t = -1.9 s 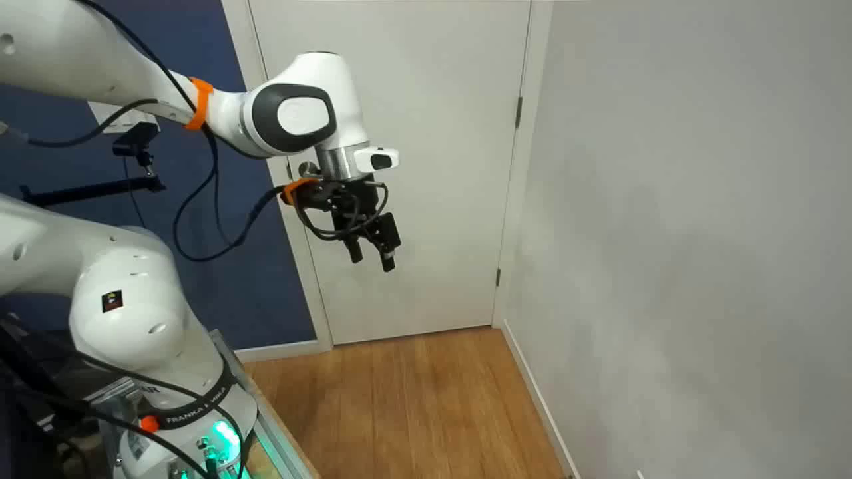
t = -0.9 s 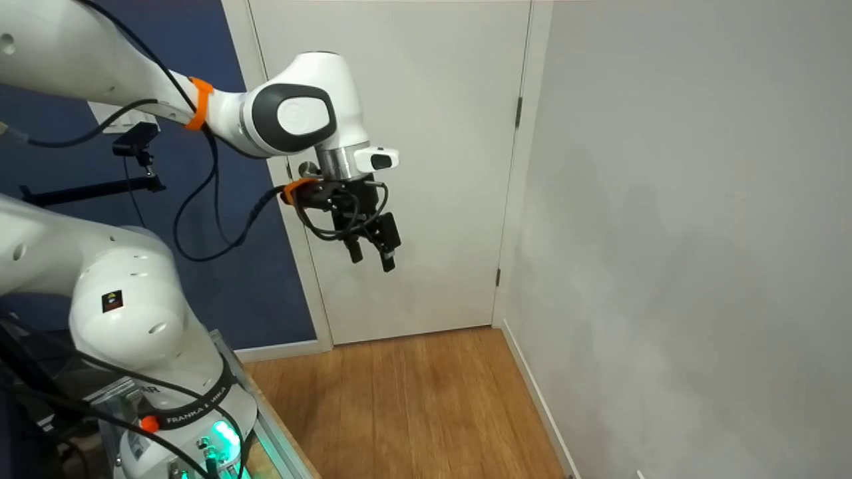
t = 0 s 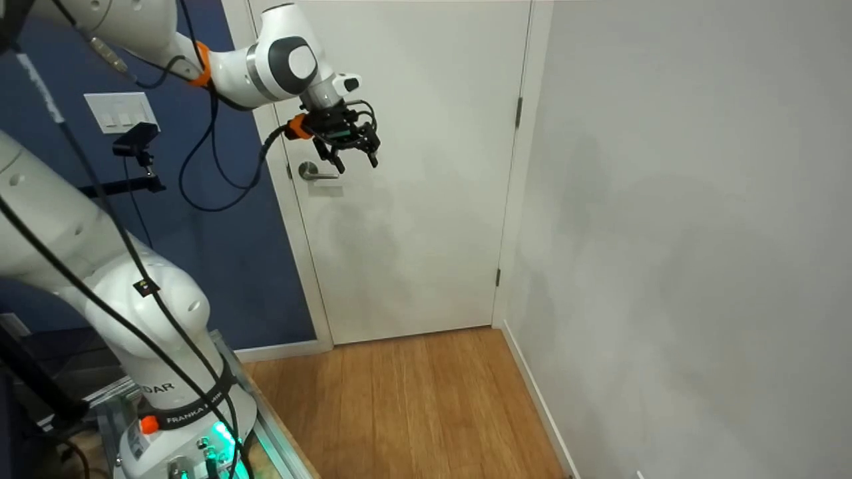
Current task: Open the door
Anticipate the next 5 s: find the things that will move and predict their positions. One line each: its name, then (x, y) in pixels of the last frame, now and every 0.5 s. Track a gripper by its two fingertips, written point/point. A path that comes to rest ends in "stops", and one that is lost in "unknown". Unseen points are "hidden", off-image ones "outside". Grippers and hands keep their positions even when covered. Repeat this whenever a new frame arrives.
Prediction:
gripper: (375, 165)/(346, 170) (376, 159)/(346, 165) (377, 167)/(349, 168) (365, 171)/(339, 164) (359, 172)/(336, 159) (358, 174)/(336, 158) (346, 183)/(331, 162) (338, 191)/(327, 169) (334, 199)/(325, 175) stops

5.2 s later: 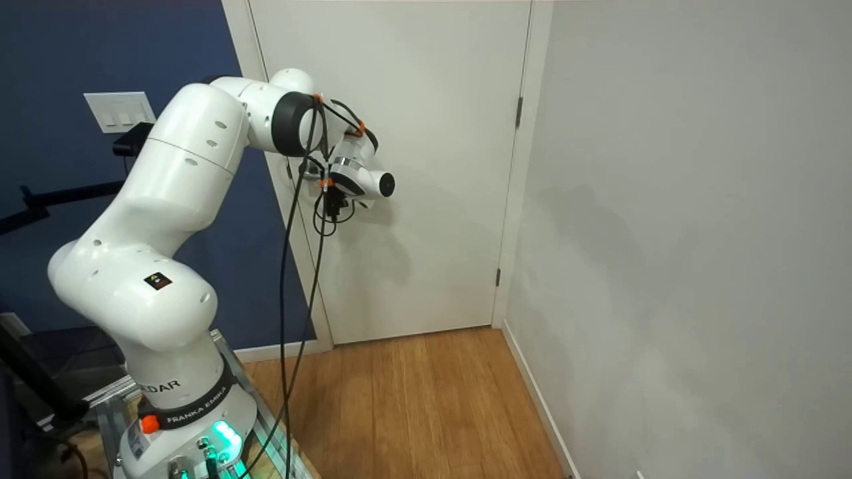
gripper: (328, 200)/(324, 176) (332, 195)/(328, 171) (332, 183)/(327, 165) (323, 187)/(320, 172) (319, 181)/(318, 175) (326, 182)/(323, 171) (328, 178)/(327, 173) (328, 179)/(327, 174) (324, 183)/(325, 179) stops

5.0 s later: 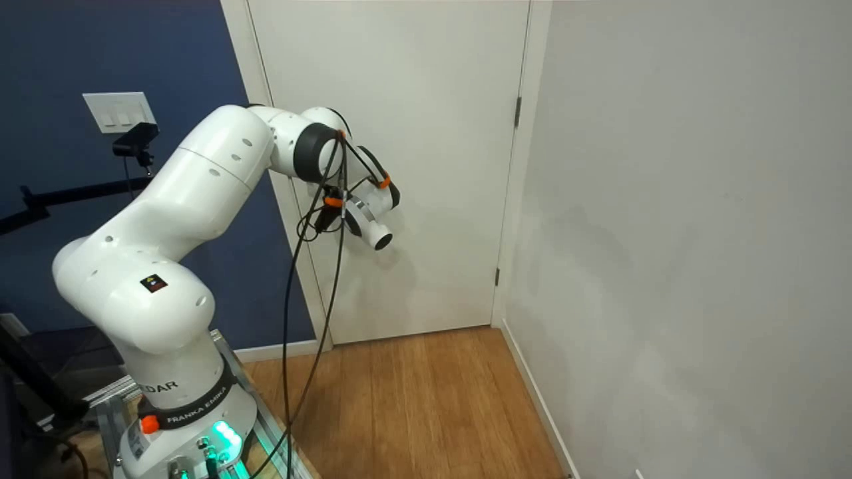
gripper: (321, 186)/(323, 182) (322, 185)/(324, 181) (320, 188)/(323, 185) (317, 191)/(321, 189) (318, 197)/(321, 195) (324, 207)/(327, 203) (334, 210)/(336, 205) (341, 214)/(341, 207) (342, 216)/(343, 194) (357, 225)/(364, 197) (353, 238)/(369, 212)

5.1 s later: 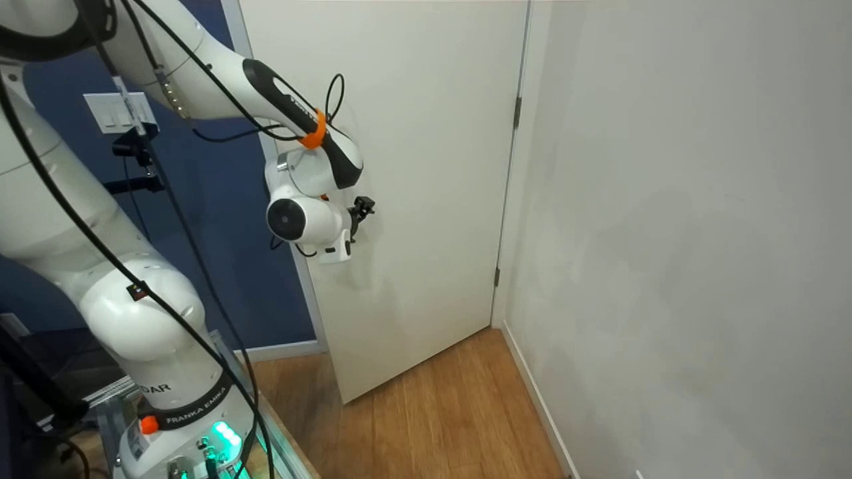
gripper: (352, 238)/(369, 212) (323, 247)/(343, 220) (304, 255)/(325, 227) (304, 259)/(326, 231) (289, 267)/(311, 237) (279, 259)/(299, 227) (289, 217)/(296, 185) (276, 195)/(277, 164) (264, 178)/(260, 148) (255, 147)/(242, 120) (250, 125)/(234, 101)

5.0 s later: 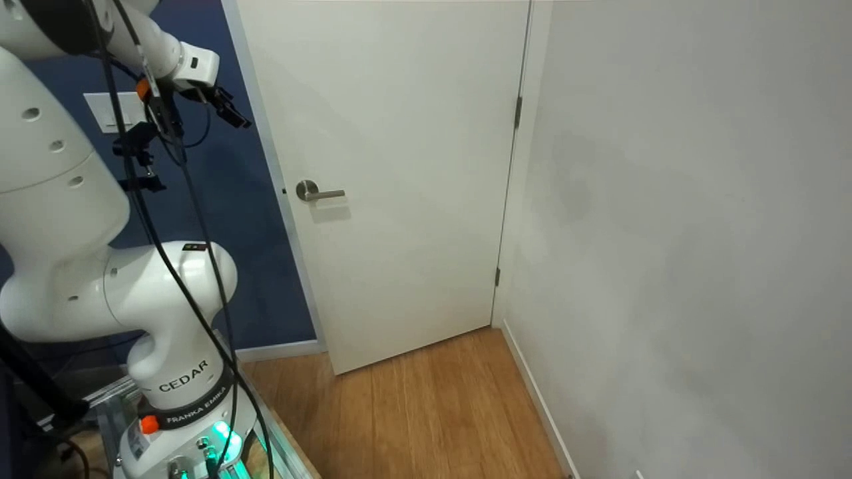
white door with lever handle: (395, 162) (395, 162) (395, 162) (395, 162) (395, 162) (396, 163) (397, 165) (398, 168) (400, 171) (403, 174) (406, 176)
gripper: (250, 125)/(234, 101) (251, 125)/(235, 102) (248, 112)/(233, 91) (254, 100)/(239, 86) (279, 104)/(265, 95) (285, 103)/(271, 95) (288, 122)/(280, 113) (292, 156)/(290, 146) (301, 178)/(303, 166) (301, 188)/(309, 170) (297, 209)/(315, 187)

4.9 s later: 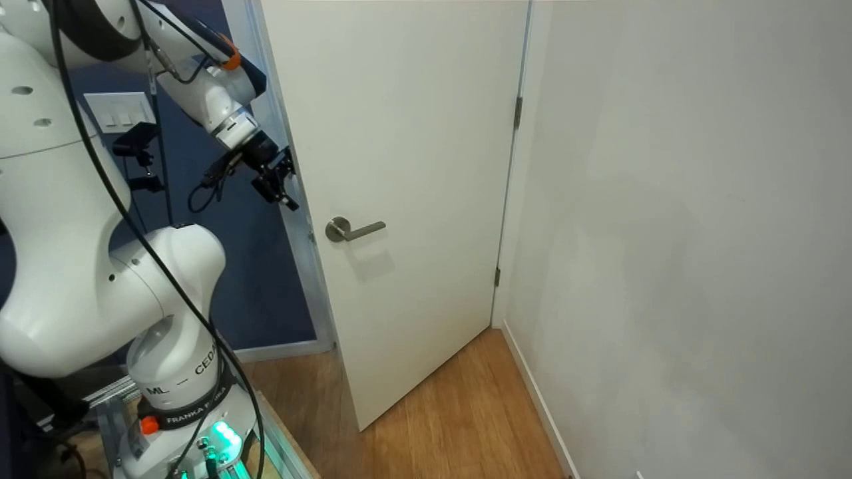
white door with lever handle: (405, 176) (410, 178) (414, 181) (419, 183) (421, 184) (427, 186) (442, 191) (464, 198) (485, 204) (500, 209) (513, 212)
gripper: (299, 206)/(314, 184) (299, 225)/(321, 201) (308, 226)/(330, 201) (309, 223)/(330, 197) (338, 206)/(357, 179) (347, 208)/(367, 179) (375, 216)/(394, 184) (417, 215)/(432, 179) (439, 227)/(453, 190) (439, 231)/(453, 194) (444, 236)/(458, 199)

